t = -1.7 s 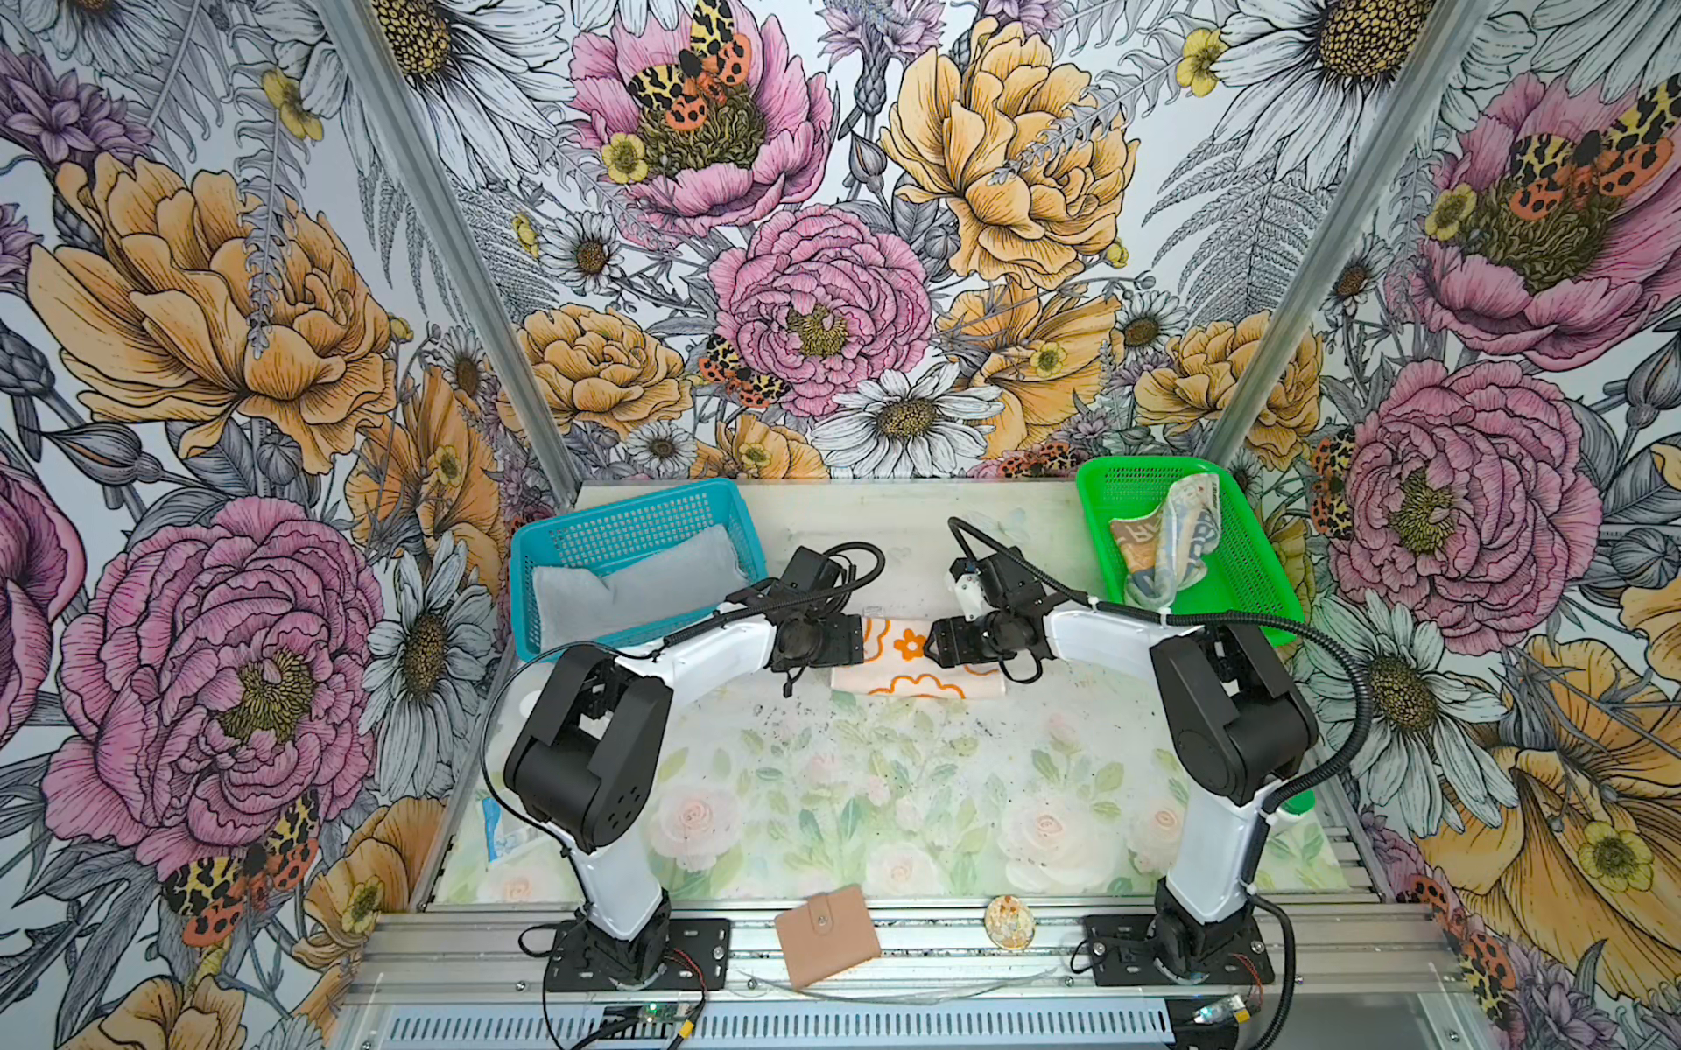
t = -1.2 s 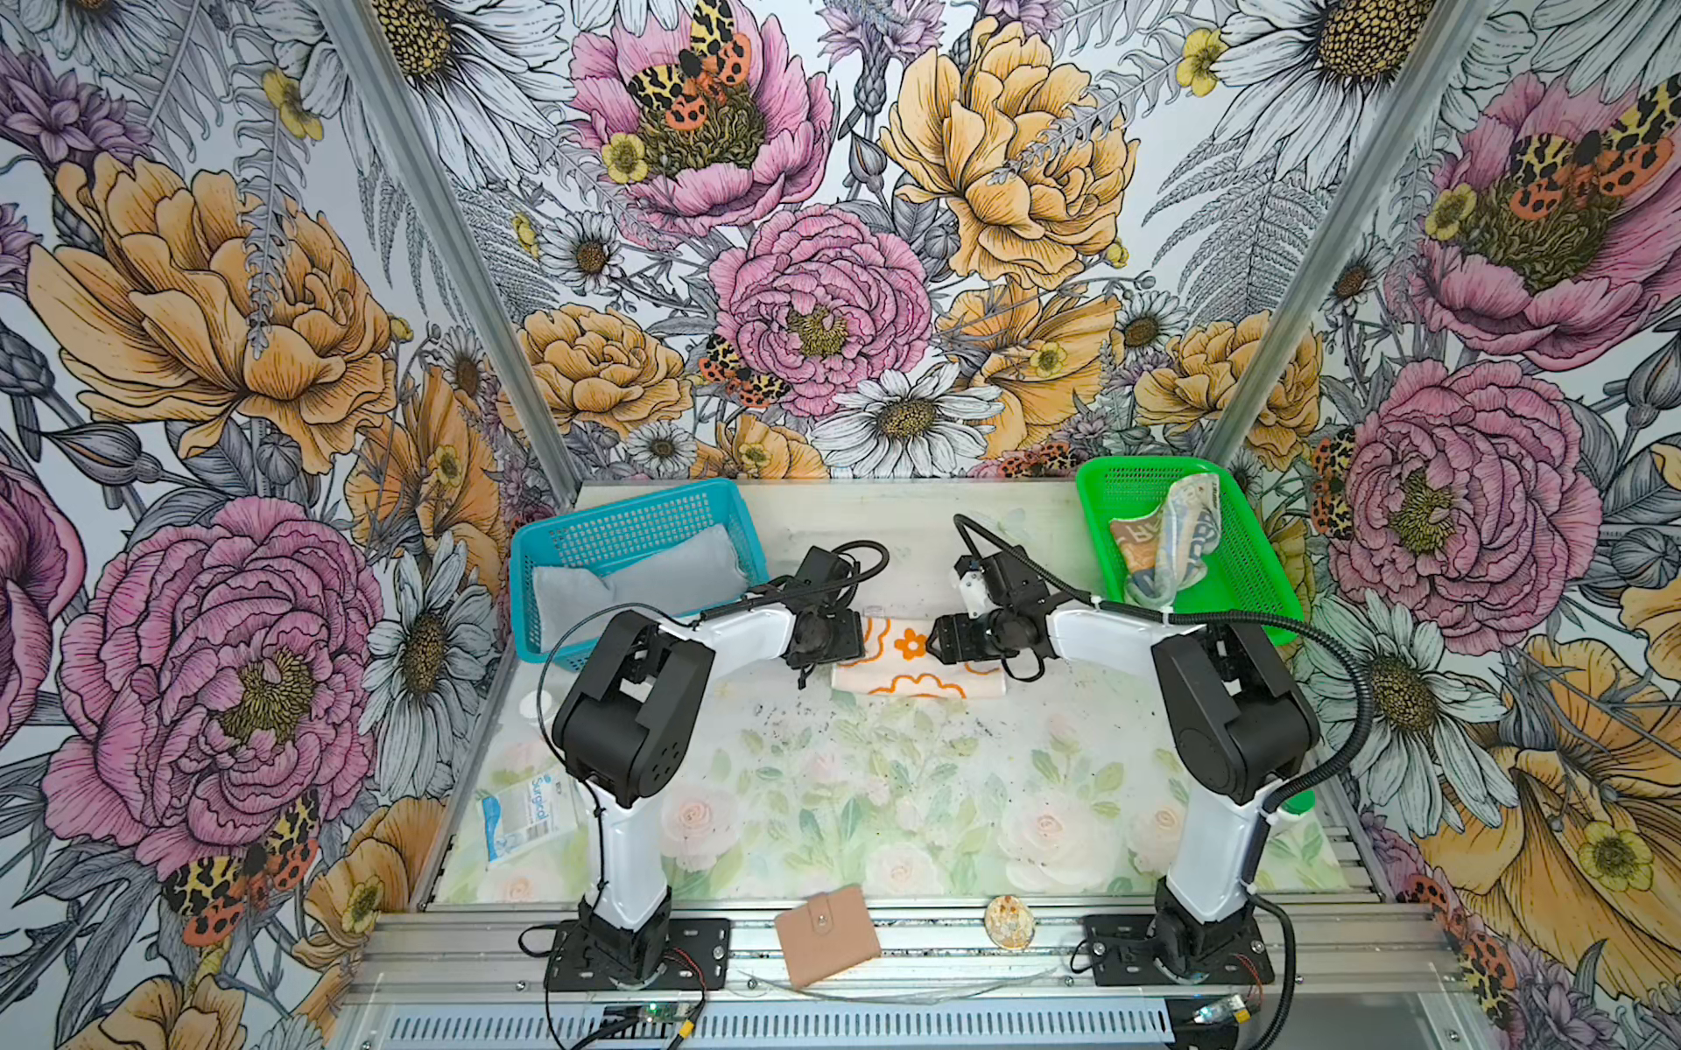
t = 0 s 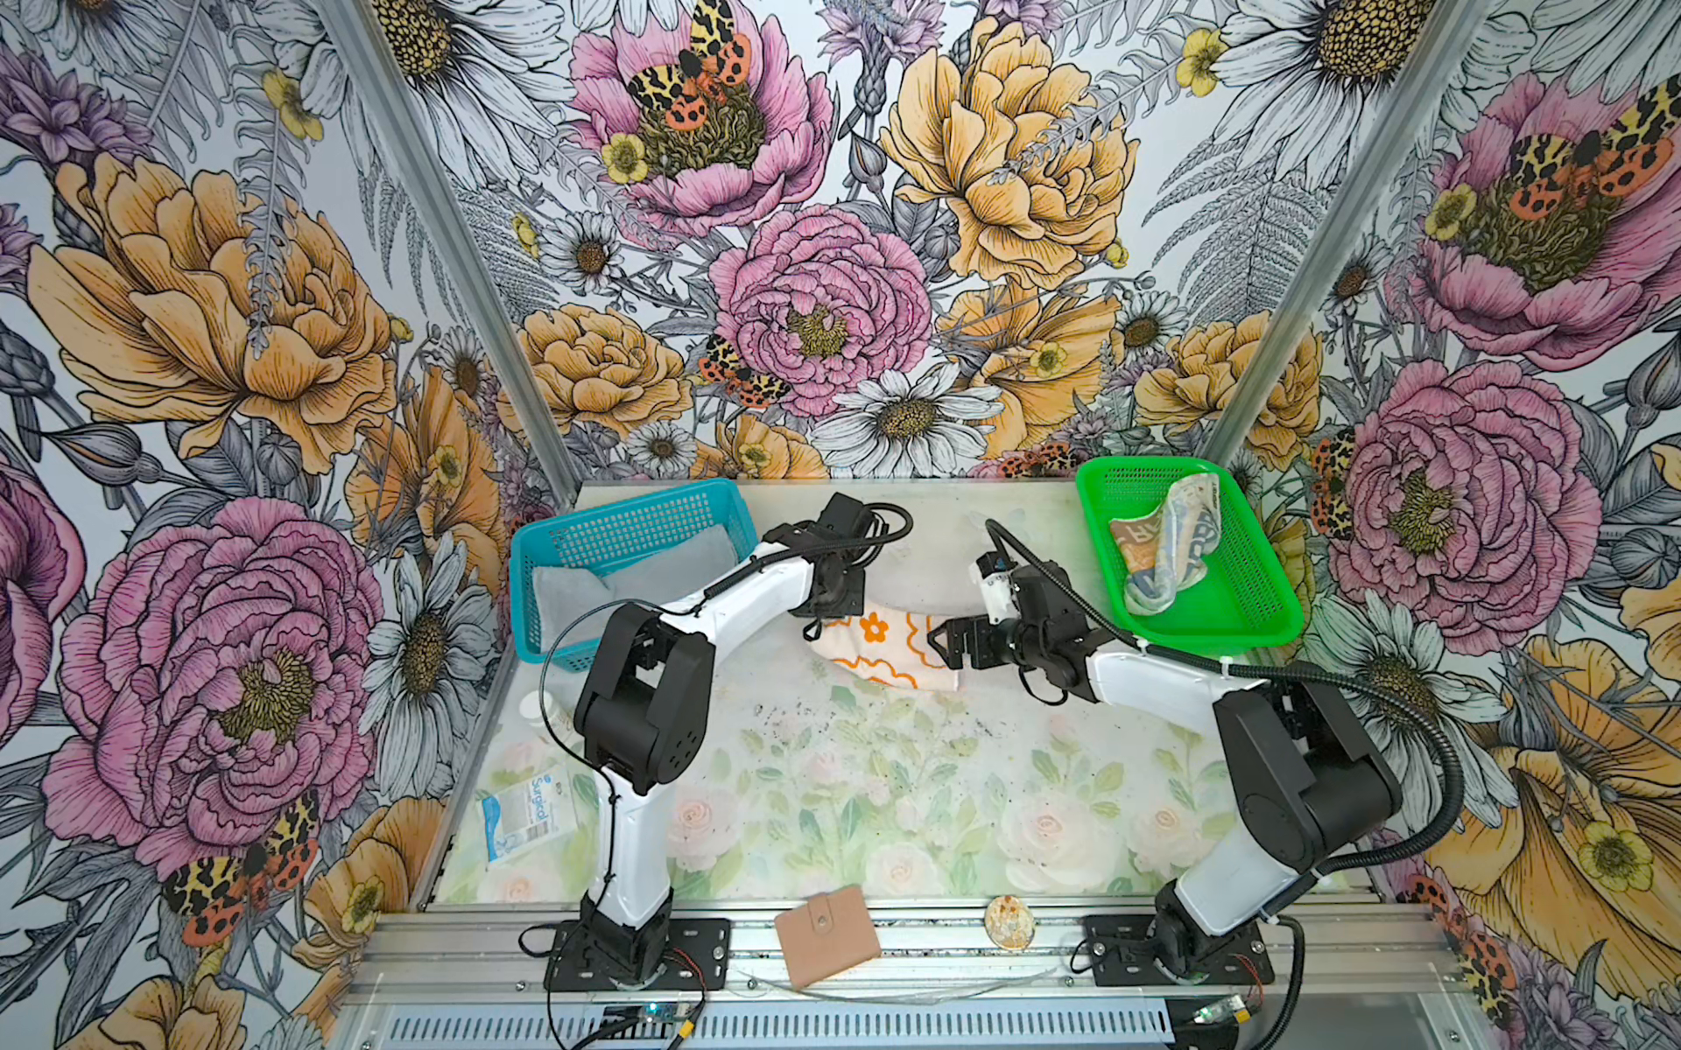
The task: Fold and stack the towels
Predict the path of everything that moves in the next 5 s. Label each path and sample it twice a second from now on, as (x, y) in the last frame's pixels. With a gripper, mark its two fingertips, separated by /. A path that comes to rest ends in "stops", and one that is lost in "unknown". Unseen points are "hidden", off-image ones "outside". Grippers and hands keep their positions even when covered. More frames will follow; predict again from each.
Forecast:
white towel with orange flowers: (885, 646) (832, 610) (779, 585) (741, 557) (688, 567) (639, 591) (675, 558) (676, 553) (662, 566) (648, 579) (633, 591)
left gripper: (838, 609)/(840, 617) (804, 566)/(809, 572) (760, 536)/(765, 541) (708, 512)/(714, 517) (661, 526)/(666, 532) (619, 553)/(625, 559) (668, 509)/(673, 514) (640, 526)/(645, 532) (631, 536)/(640, 542) (623, 545)/(634, 552) (615, 552)/(638, 557)

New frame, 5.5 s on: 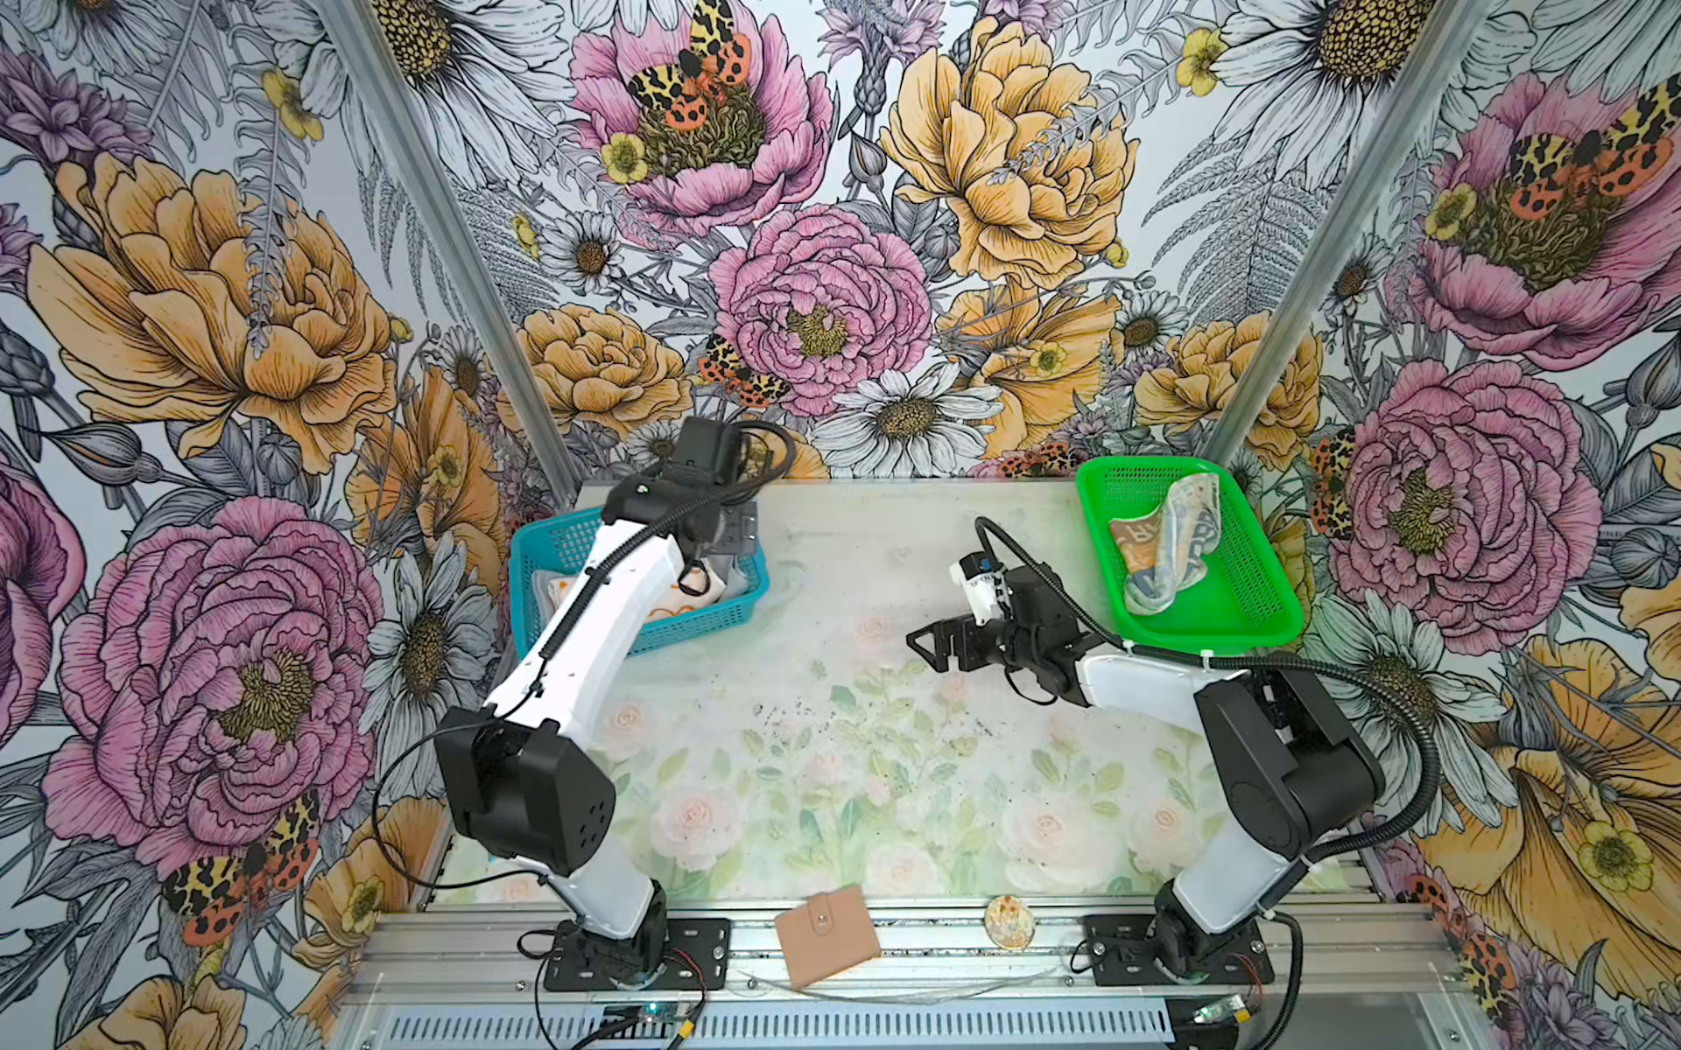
striped towel with RABBIT lettering: (1169, 543) (1169, 543) (1169, 543) (1169, 543) (1169, 543) (1166, 548) (1090, 531) (936, 622) (951, 664) (960, 668) (964, 669)
left gripper: (714, 538)/(746, 543) (998, 619)/(1001, 659) (995, 619)/(993, 667) (930, 551)/(906, 600) (899, 517)/(868, 567) (890, 505)/(860, 556) (877, 500)/(848, 552) (831, 487)/(814, 536) (852, 544)/(844, 583) (867, 590)/(859, 622) (878, 617)/(871, 642)
right gripper: (906, 635)/(938, 669) (940, 630)/(964, 664) (1051, 543)/(1059, 588) (1129, 553)/(1135, 584) (1153, 567)/(1159, 590) (1146, 551)/(1151, 565) (1090, 461)/(1093, 470) (1016, 570)/(1021, 594) (1043, 654)/(1048, 678) stops

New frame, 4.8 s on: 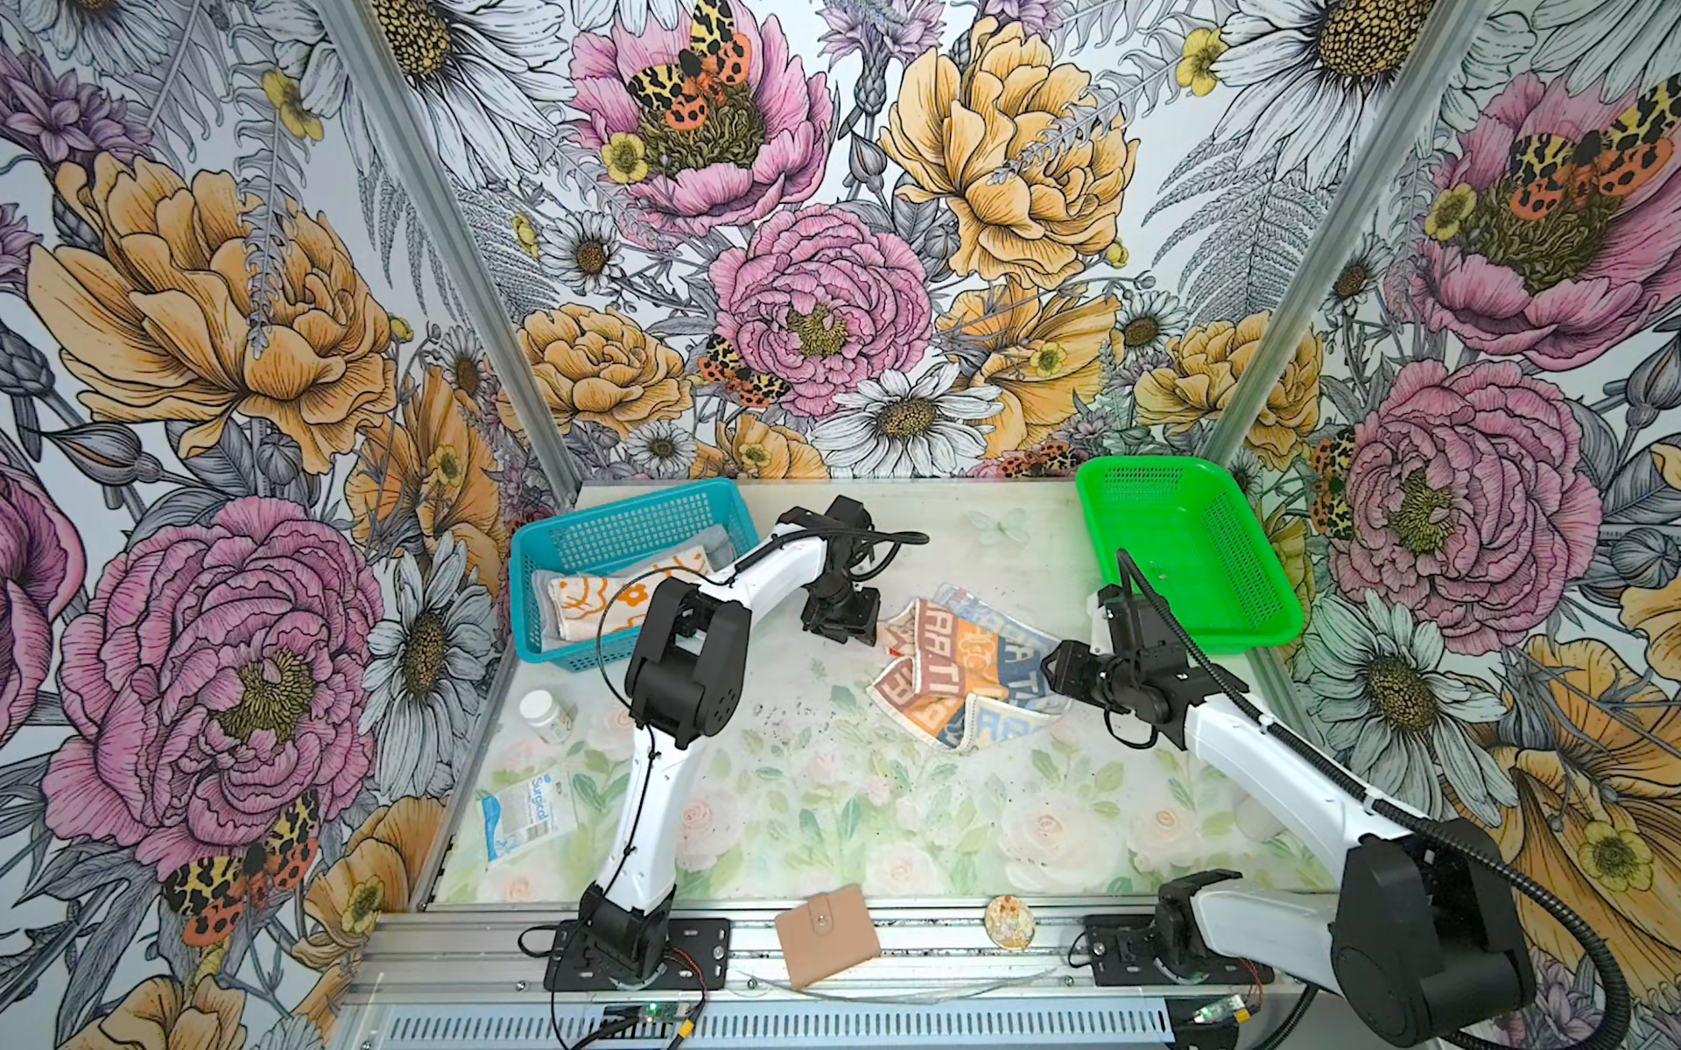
striped towel with RABBIT lettering: (964, 669) (964, 669) (964, 669) (964, 669) (964, 669) (964, 669) (964, 669) (964, 669) (964, 669) (950, 643) (925, 615)
left gripper: (875, 614)/(867, 643) (883, 614)/(876, 637) (881, 588)/(874, 619) (875, 577)/(871, 612) (875, 589)/(872, 619) (878, 610)/(872, 637) (880, 626)/(872, 646) (878, 630)/(871, 642) (875, 630)/(869, 635) (856, 580)/(853, 586) (864, 547)/(862, 555)
right gripper: (1040, 664)/(1051, 690) (1029, 649)/(1039, 675) (984, 594)/(996, 619) (951, 577)/(965, 600) (948, 581)/(961, 602) (953, 583)/(964, 602) (944, 580)/(955, 596) (937, 581)/(945, 594) (935, 588)/(940, 596) (938, 538)/(942, 545) (968, 486)/(971, 493)

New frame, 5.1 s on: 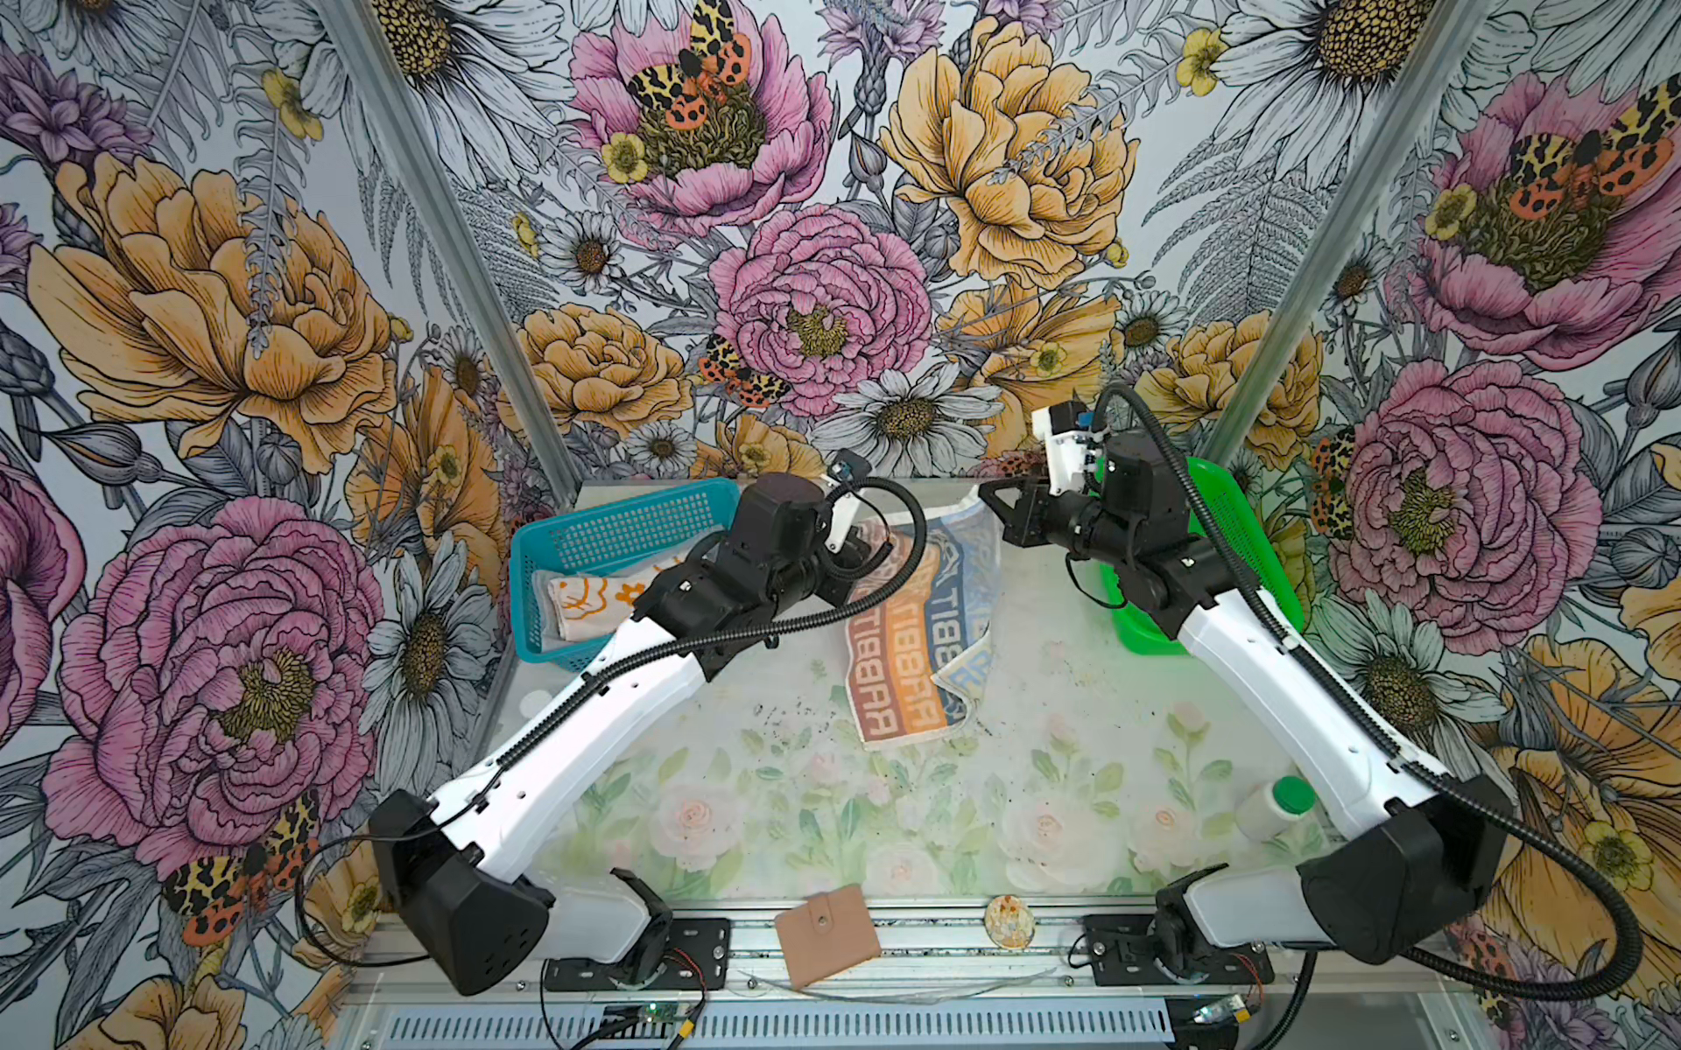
striped towel with RABBIT lettering: (919, 617) (952, 696) (973, 744) (974, 745) (972, 741) (960, 697) (955, 651) (977, 690) (911, 724) (890, 727) (888, 727)
left gripper: (872, 546)/(869, 554) (895, 674)/(892, 685) (910, 753)/(906, 771) (915, 760)/(910, 779) (914, 755)/(912, 763) (883, 683)/(883, 690) (835, 572)/(835, 577) (822, 533)/(822, 538) (827, 559)/(827, 567) (822, 580)/(822, 588) (814, 596)/(814, 604)
right gripper: (977, 486)/(980, 493) (1017, 617)/(1019, 625) (1041, 702)/(1044, 710) (1043, 711)/(1045, 719) (1039, 705)/(1041, 713) (1058, 640)/(1059, 648) (1126, 531)/(1126, 539) (1158, 512)/(1158, 520) (1035, 570)/(1051, 640) (982, 541)/(1009, 593) (910, 566)/(929, 600)

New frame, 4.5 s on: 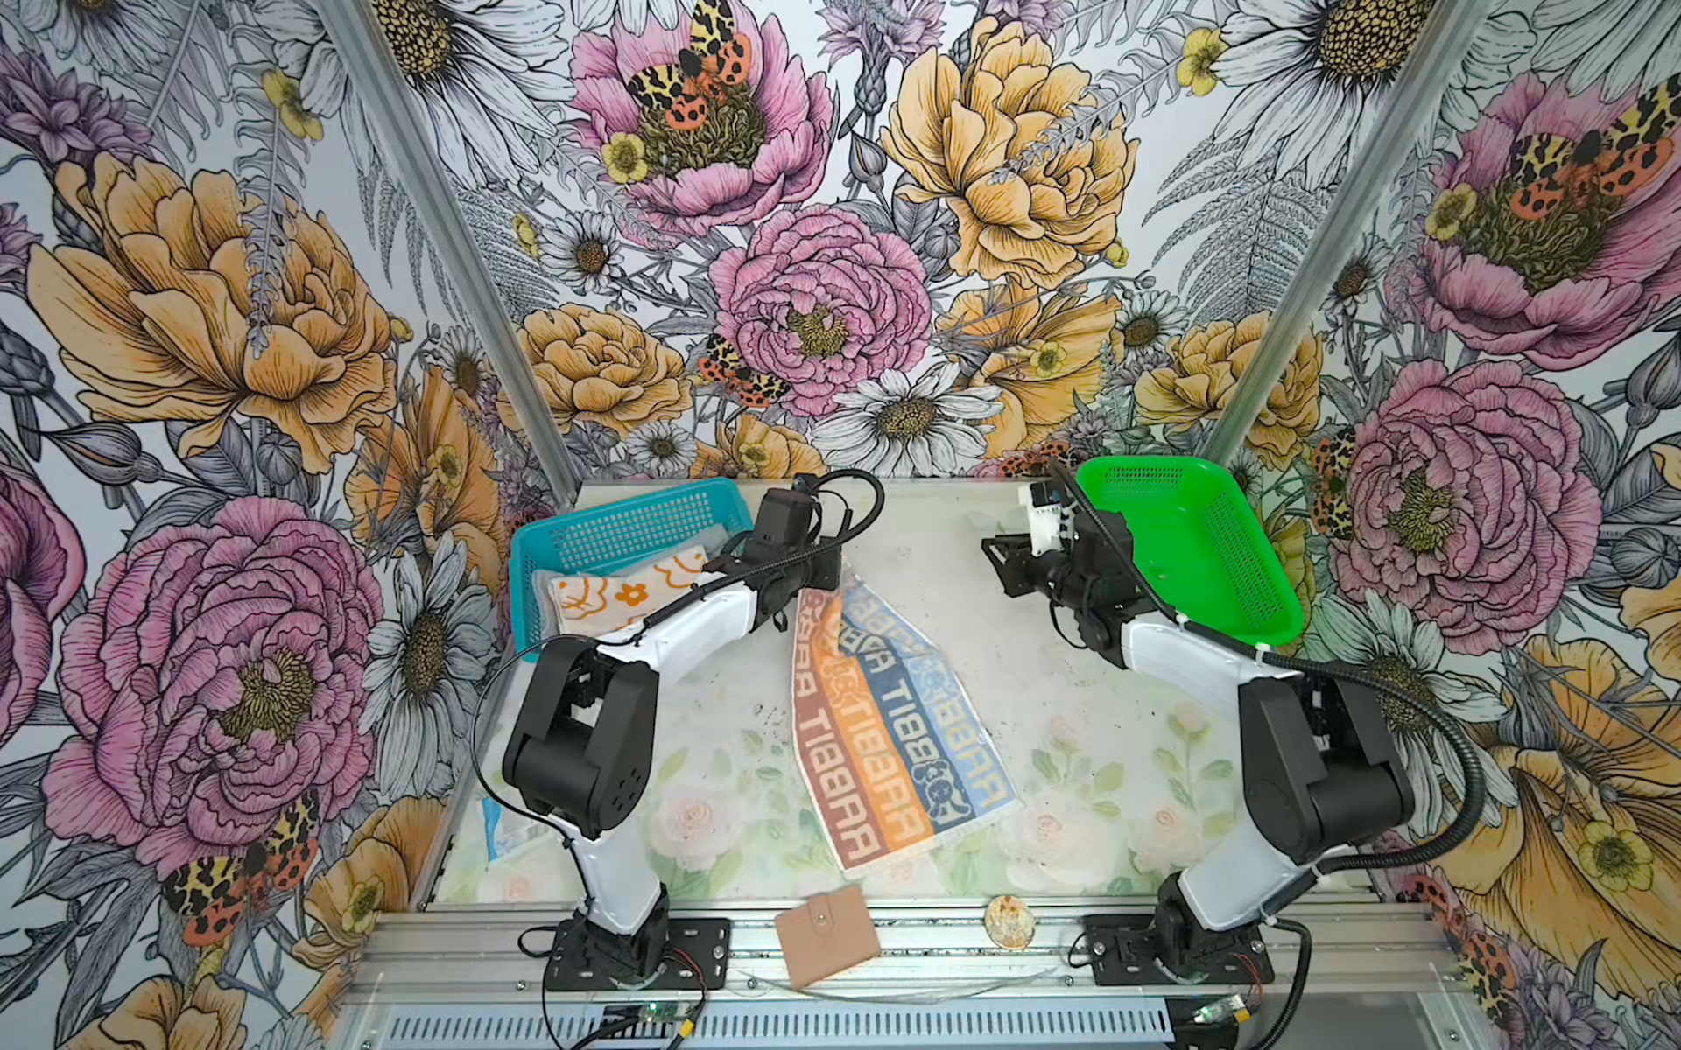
striped towel with RABBIT lettering: (890, 727) (888, 727) (885, 727) (887, 716) (903, 689) stops
left gripper: (822, 580)/(822, 588) (814, 596)/(814, 604) (806, 612)/(806, 619) (820, 596)/(820, 604) (828, 597)/(828, 607) (851, 731)/(845, 758) (859, 795)/(850, 826) (863, 828)/(853, 856) (867, 831)/(856, 854) stops
right gripper: (982, 541)/(1009, 593) (910, 566)/(929, 600) (838, 591)/(848, 606) (875, 567)/(881, 576) (931, 543)/(936, 553) (956, 605)/(971, 631) (972, 700)/(992, 728) (984, 778)/(1005, 807) (992, 786)/(1008, 815) (997, 793)/(1008, 819) (995, 803)/(1003, 819)

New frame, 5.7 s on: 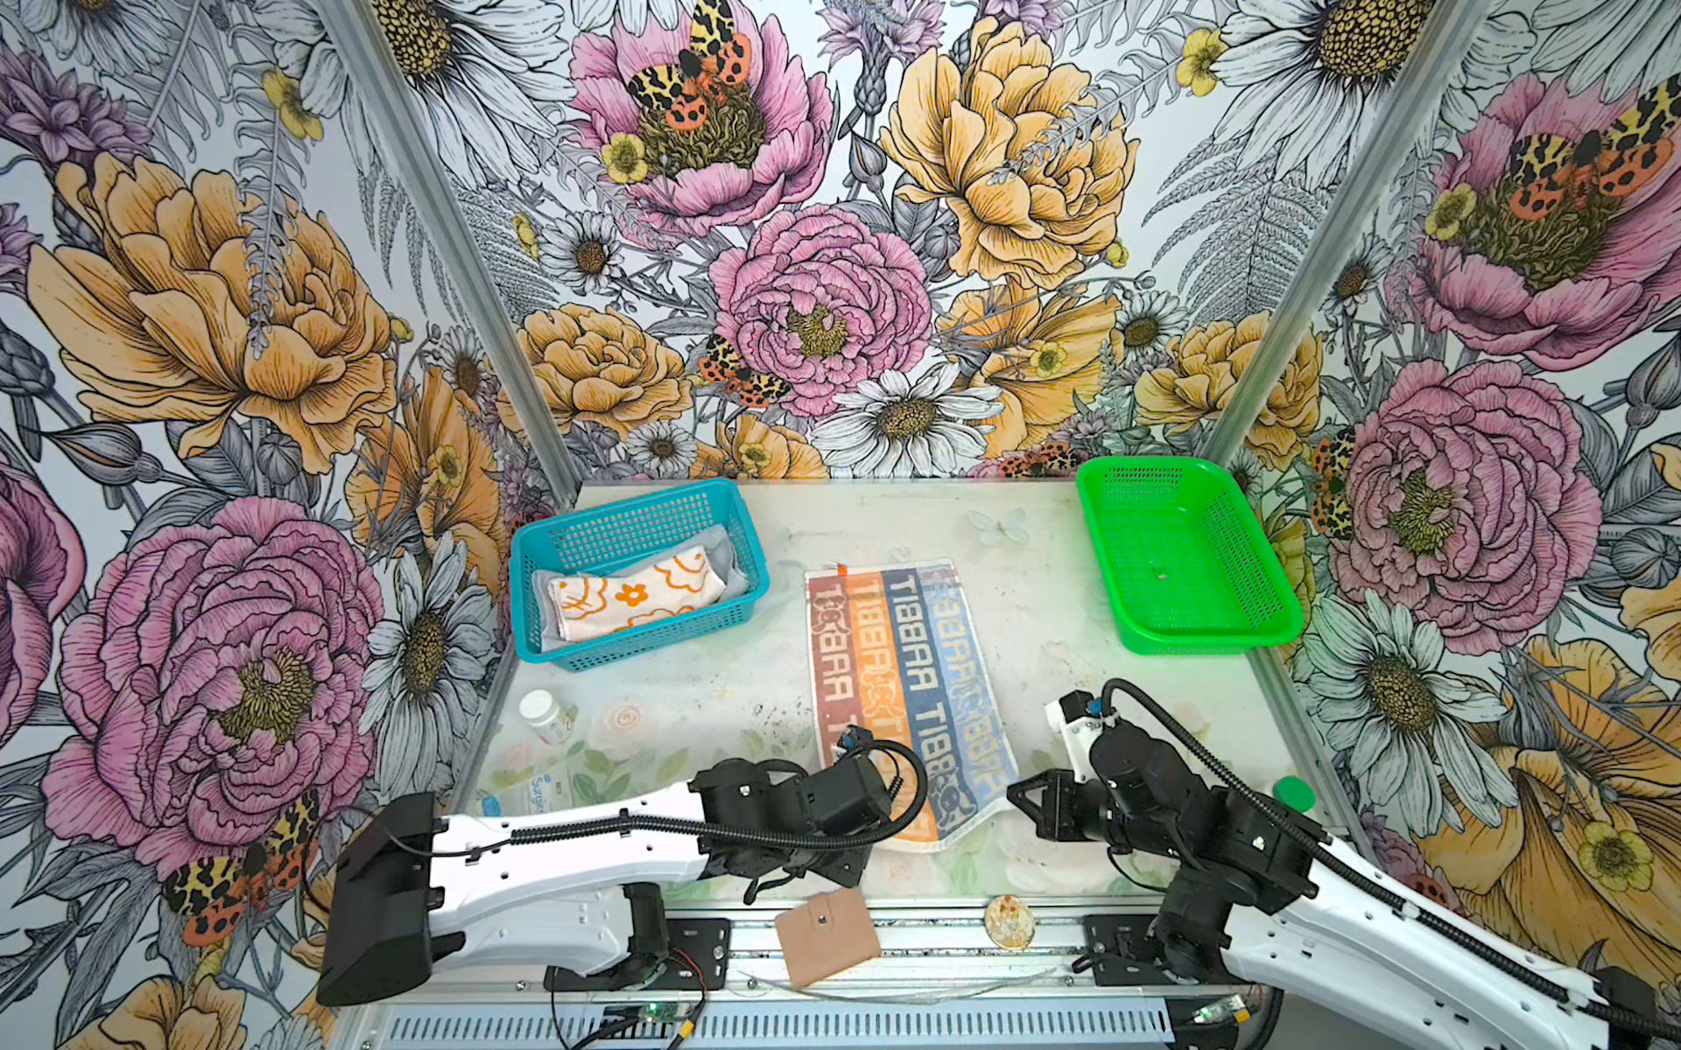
striped towel with RABBIT lettering: (909, 703) (907, 664) (900, 649) (898, 642) stops
left gripper: (862, 837)/(859, 845) (853, 700)/(852, 707) (845, 634)/(845, 642) (842, 606)/(842, 614) (838, 592)/(838, 603) (837, 573)/(837, 596) (832, 585)/(829, 614) (848, 664)/(843, 691) (845, 688)/(839, 715) (839, 697)/(834, 721) (827, 709)/(825, 730)
right gripper: (1006, 790)/(1009, 798) (999, 672)/(1000, 680) (980, 613)/(980, 621) (962, 586)/(962, 594) (955, 569)/(955, 579) (950, 566)/(955, 588) (945, 590)/(956, 615) (937, 650)/(950, 673) (946, 670)/(959, 691) (959, 678)/(968, 695) (969, 685)/(977, 698)

